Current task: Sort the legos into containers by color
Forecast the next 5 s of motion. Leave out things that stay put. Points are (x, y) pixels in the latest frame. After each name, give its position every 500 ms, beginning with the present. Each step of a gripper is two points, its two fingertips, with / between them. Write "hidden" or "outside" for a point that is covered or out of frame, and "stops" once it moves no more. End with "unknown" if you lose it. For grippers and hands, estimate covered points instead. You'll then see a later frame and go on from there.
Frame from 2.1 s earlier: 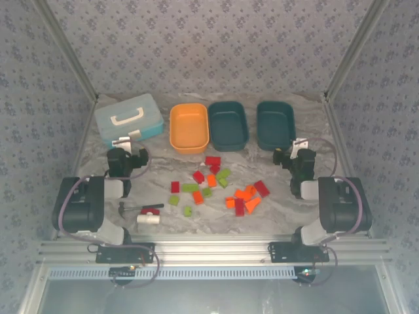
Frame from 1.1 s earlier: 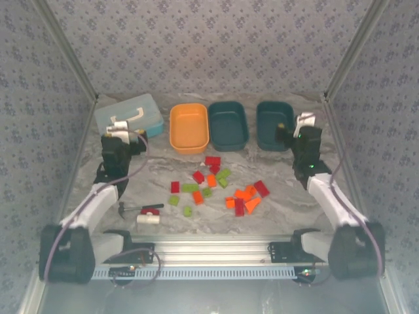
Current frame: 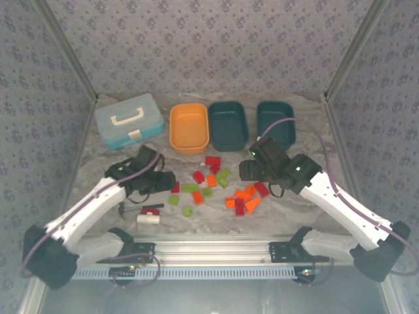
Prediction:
small red lego brick: (175, 187) (175, 187) (175, 187) (177, 177) (184, 137) (183, 134) (182, 136) stops
orange wedge lego brick: (252, 205) (252, 205) (252, 205) (252, 205) (252, 205) (252, 205) (252, 205) (252, 205) (253, 206) (253, 206) (254, 195)
robot's left gripper: (154, 187)/(171, 183) (168, 185)/(181, 184) (172, 184)/(179, 185) (173, 180)/(180, 181) (181, 131)/(187, 131) (180, 132)/(185, 132) (179, 133)/(188, 133) (178, 124)/(191, 123) (168, 160)/(184, 158) (160, 167)/(175, 165) (162, 174)/(177, 172)
robot's right gripper: (245, 170)/(266, 169) (237, 174)/(258, 172) (236, 175)/(257, 173) (236, 174)/(256, 172) (233, 172)/(253, 170) (238, 178)/(258, 179) (252, 183)/(271, 186) (257, 193)/(270, 198) (250, 195)/(261, 203) (251, 199)/(257, 203) (253, 186)/(257, 189)

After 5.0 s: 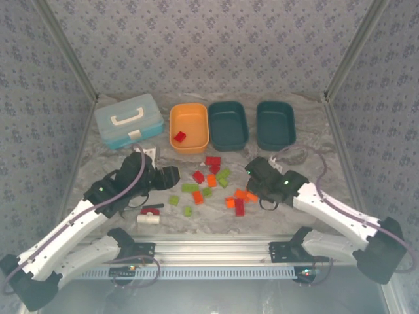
orange wedge lego brick: (254, 195) (276, 135) (274, 135) stops
robot's left gripper: (162, 174)/(177, 172) (172, 180)/(186, 179) (175, 180)/(189, 179) (175, 180)/(189, 179) (173, 180)/(188, 178) (167, 188)/(183, 187) (167, 199)/(180, 200) (169, 201)/(178, 202) (193, 159)/(200, 159) (222, 128)/(228, 128) (221, 129)/(232, 130)
robot's right gripper: (253, 186)/(257, 188) (278, 127)/(281, 130) (274, 131)/(277, 133) (273, 130)/(276, 132) (271, 114)/(280, 120) (231, 155)/(246, 153) (221, 193)/(235, 189) (217, 190)/(231, 186) (232, 179)/(247, 177) (243, 169)/(259, 171) (247, 169)/(262, 172)

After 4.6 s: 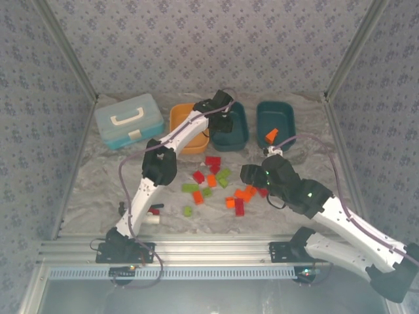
small green lego brick: (188, 211) (188, 211) (188, 211) (188, 211) (188, 211) (188, 211) (188, 211) (188, 211) (188, 211) (199, 180) (210, 149)
robot's left gripper: (221, 128)/(228, 128) (221, 129)/(233, 129) (211, 95)/(226, 94) (163, 174)/(178, 171) (162, 186)/(177, 183) (134, 191)/(149, 184) (130, 193)/(145, 186) (131, 193)/(146, 186) (134, 192)/(149, 185) (151, 186)/(165, 182) (165, 186)/(180, 183)
robot's right gripper: (244, 169)/(260, 171) (247, 169)/(262, 172) (254, 172)/(270, 175) (261, 190)/(277, 193) (239, 199)/(255, 199) (185, 205)/(202, 200) (187, 208)/(199, 205) (187, 210)/(198, 208) (188, 208)/(193, 207) (217, 148)/(221, 148) (219, 122)/(222, 123)

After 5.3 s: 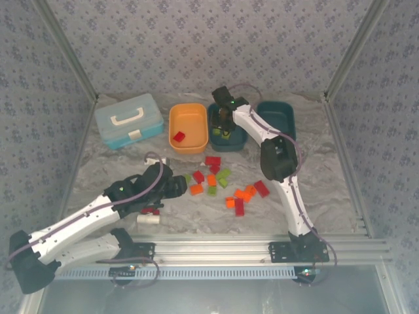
long red lego brick: (239, 207) (239, 207) (239, 207) hidden hidden hidden hidden (198, 132) stops
small orange lego brick: (251, 190) (251, 190) hidden hidden hidden hidden (251, 190) hidden hidden hidden (270, 120)
long red lego brick: (261, 188) (261, 188) (261, 188) (261, 188) (261, 188) (261, 188) (261, 188) hidden (292, 166) stops
robot's left gripper: (167, 185)/(183, 183) (196, 194)/(214, 195) (230, 206)/(249, 206) (230, 214)/(242, 214) (237, 208)/(244, 209) (193, 137)/(200, 135) (190, 130)/(196, 129) (188, 131)/(197, 129) (186, 127)/(197, 124) (195, 143)/(207, 141) (211, 182)/(226, 184)
robot's right gripper: (215, 125)/(222, 127) (222, 116)/(238, 119) (264, 149)/(282, 152) (271, 153)/(288, 157) (271, 151)/(289, 155) (263, 146)/(279, 150) (248, 177)/(262, 182) (246, 187)/(257, 194) (247, 188)/(254, 192) (257, 150)/(263, 155) (270, 118)/(276, 122)

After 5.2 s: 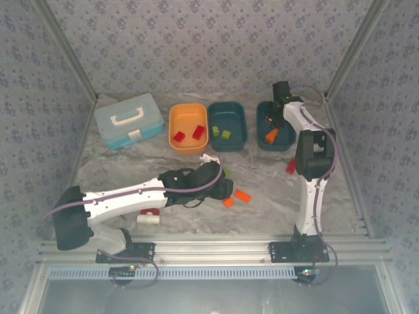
long red lego brick: (292, 166) (292, 166) (292, 166) hidden hidden (288, 167) (280, 167) hidden hidden (189, 145) (189, 145)
robot's left gripper: (213, 183)/(228, 186) (210, 178)/(226, 180) (177, 165)/(193, 161) (176, 181)/(191, 177) (174, 172)/(189, 168) (180, 170)/(192, 165) (169, 169)/(181, 162) (154, 157)/(163, 146) (155, 155)/(165, 144) (158, 157)/(169, 148) (169, 187)/(182, 181)
robot's right gripper: (269, 117)/(274, 121) (267, 115)/(279, 123) (267, 136)/(281, 142) (285, 168)/(301, 180) (283, 167)/(296, 176) (287, 164)/(293, 168) (261, 163)/(267, 165) (186, 135)/(191, 135) (186, 143)/(193, 144) (185, 138)/(196, 139) (206, 174)/(219, 170)

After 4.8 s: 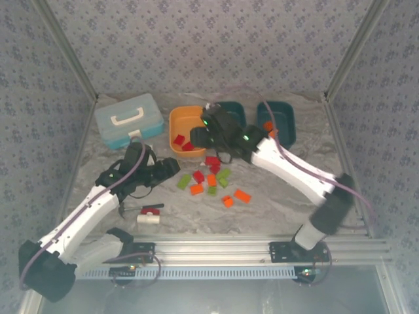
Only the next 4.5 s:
long green lego brick: (184, 181) (184, 181) hidden hidden hidden (196, 150) hidden hidden hidden (232, 141)
robot's left gripper: (166, 175)/(177, 168) (168, 193)/(180, 191) (171, 188)/(184, 188) (175, 186)/(186, 187) (178, 186)/(184, 187) (202, 143)/(208, 143) (220, 139)/(226, 139) (218, 138)/(229, 138) (177, 126)/(194, 121) (139, 180)/(155, 173)
robot's right gripper: (194, 136)/(208, 135) (224, 207)/(237, 203) (220, 202)/(232, 198) (220, 200)/(233, 197) (221, 198)/(233, 195) (240, 181)/(253, 182) (248, 177)/(261, 180) (247, 177)/(261, 180) (203, 183)/(221, 179) (186, 189)/(203, 184)

